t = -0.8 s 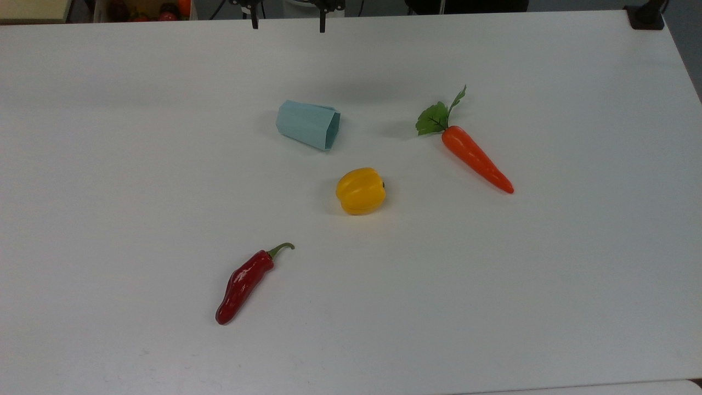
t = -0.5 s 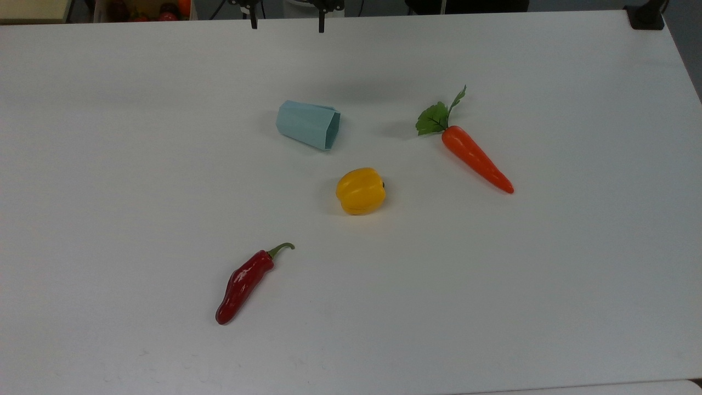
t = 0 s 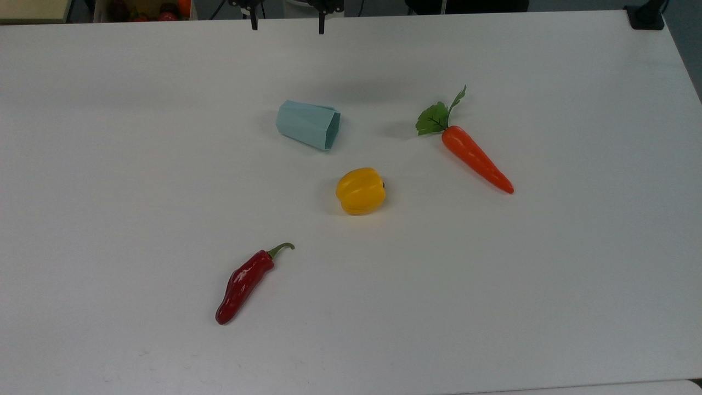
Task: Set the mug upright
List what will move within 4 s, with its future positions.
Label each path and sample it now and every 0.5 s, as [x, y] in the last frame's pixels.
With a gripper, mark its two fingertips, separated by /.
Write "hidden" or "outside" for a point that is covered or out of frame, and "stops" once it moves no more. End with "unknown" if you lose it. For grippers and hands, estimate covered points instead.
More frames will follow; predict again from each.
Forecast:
light blue faceted mug: [308, 125] [308, 125] [308, 125] [308, 125] [307, 123] [300, 112] [317, 122] [347, 145] [346, 151]
gripper: [259, 26]/[318, 30] [279, 51]/[331, 65] [309, 84]/[348, 106] [311, 106]/[340, 127] [306, 111]/[320, 122] [297, 101]/[299, 102] [299, 107]/[302, 108] [335, 131]/[338, 131] [326, 135]/[345, 134]

